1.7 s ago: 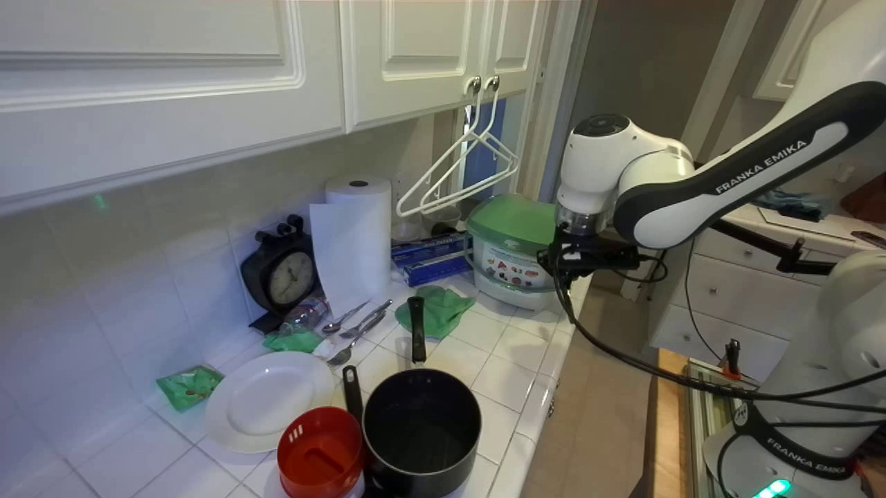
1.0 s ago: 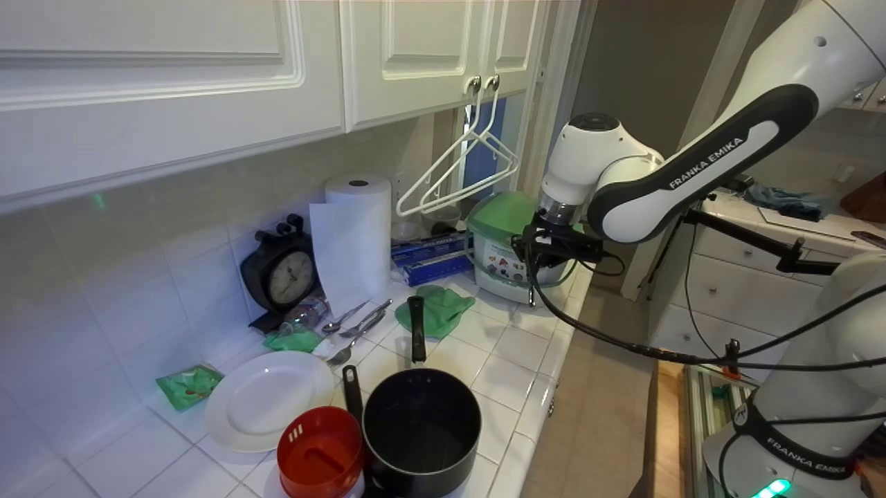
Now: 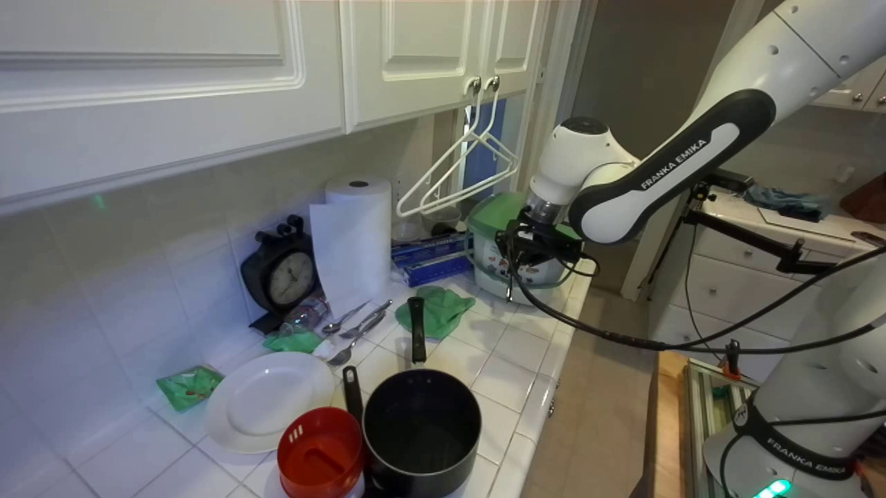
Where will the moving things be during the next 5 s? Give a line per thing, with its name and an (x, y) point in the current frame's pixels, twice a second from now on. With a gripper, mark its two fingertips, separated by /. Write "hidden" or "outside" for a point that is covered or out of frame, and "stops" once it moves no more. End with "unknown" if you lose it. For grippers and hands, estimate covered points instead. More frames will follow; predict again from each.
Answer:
white compost bin: (518, 256) (518, 256) (518, 256) (520, 255) (524, 255) (527, 255) (531, 256) (535, 257) (540, 257) (560, 261) (570, 261)
green bin lid: (521, 220) (521, 219) (521, 219) (523, 215) (527, 212) (531, 199) (538, 188) (546, 181) (554, 174) (575, 173) (580, 174)
white plastic hanger: (473, 160) (473, 160) (473, 160) (473, 160) (473, 160) (476, 151) (457, 216) (451, 236) (448, 249) stops
metal spoon: (509, 285) (507, 281) (504, 278) (509, 263) (530, 252) (555, 234) (571, 222) (586, 210) (601, 199) (620, 194) (624, 194)
gripper: (512, 271)/(510, 270) (507, 269)/(504, 268) (506, 264)/(503, 264) (509, 250)/(506, 249) (531, 235)/(528, 234) (556, 217)/(553, 217) (575, 207)/(572, 206) (584, 204)/(581, 203) (606, 190)/(603, 189) (629, 184)/(626, 183) (633, 184)/(631, 183)

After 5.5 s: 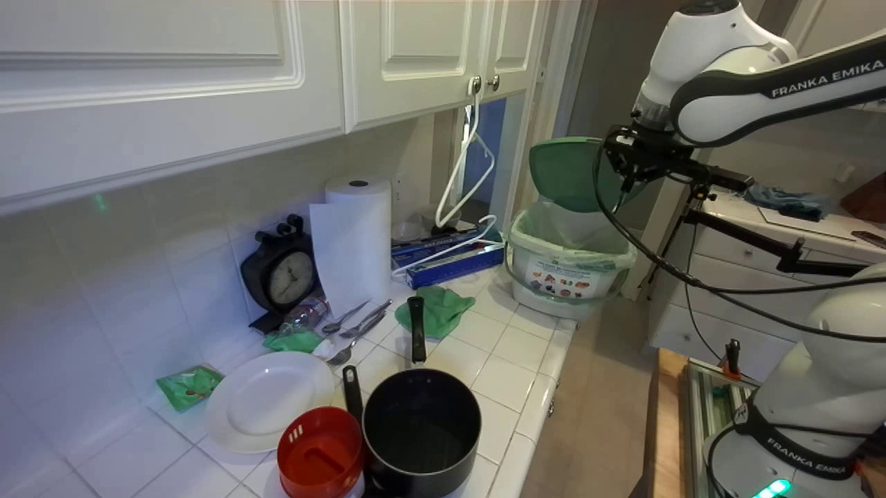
green bin lid: (580, 176) (582, 178) (584, 181) (585, 183) (588, 181) (594, 174) (597, 173) (599, 170) stops
metal spoon: (620, 199) (606, 203) (591, 208) (581, 202) (576, 192) (580, 174) (581, 173) (585, 165) stops
gripper: (628, 188)/(625, 187) (613, 193)/(610, 192) (598, 195)/(595, 194) (580, 196)/(577, 195) (580, 176)/(577, 176) (587, 163)/(585, 162) (590, 162)/(587, 161) (592, 155)/(590, 154) stops

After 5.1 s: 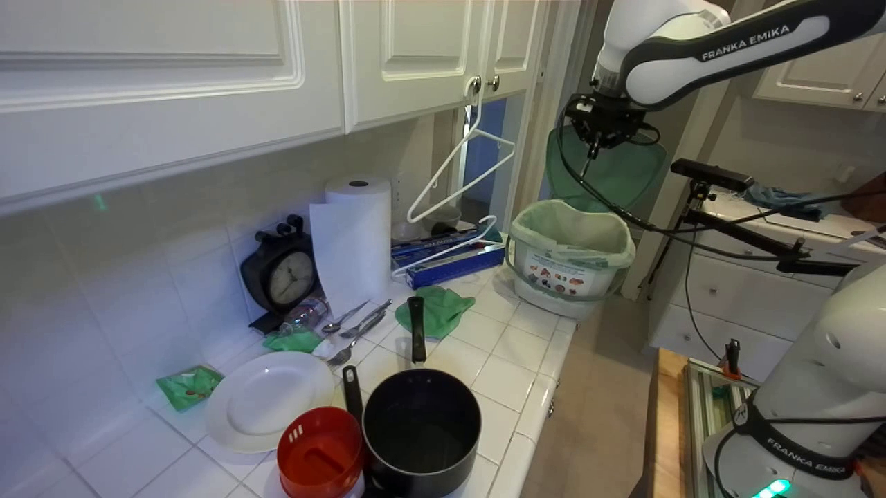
green bin lid: (605, 170) (595, 209) (591, 221) stops
metal spoon: (586, 165) (580, 169) (571, 177) (552, 188) (526, 207) (500, 227) (489, 256) (478, 288) (474, 316) (481, 336) (481, 349)
gripper: (594, 156)/(592, 155) (587, 160)/(584, 159) (578, 167)/(575, 167) (557, 175)/(555, 174) (529, 185)/(527, 184) (502, 211)/(499, 210) (487, 238)/(484, 238) (467, 273)/(465, 273) (468, 305)/(465, 306) (476, 328)/(473, 329) (479, 340)/(476, 341)

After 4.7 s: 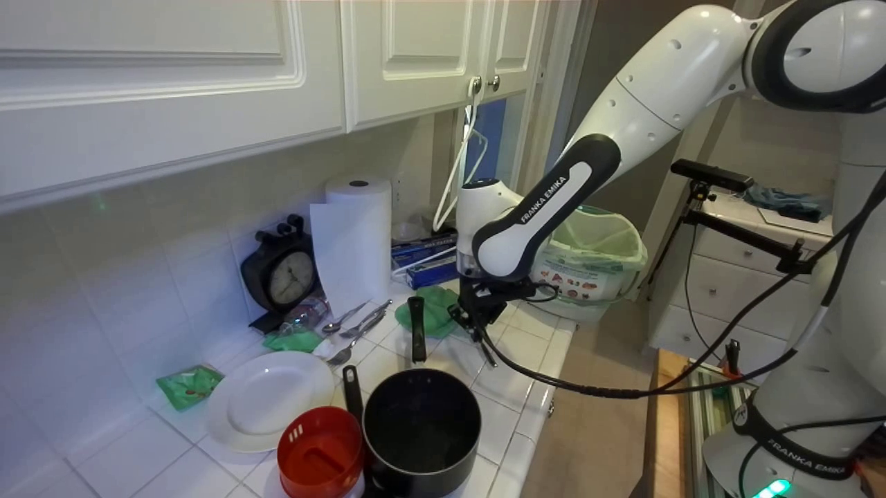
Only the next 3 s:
gripper: (478, 337)/(475, 338) (483, 340)/(472, 343) (491, 333)/(461, 340) (498, 315)/(460, 323) (511, 296)/(472, 306) (516, 282)/(476, 291) (521, 270)/(480, 278)

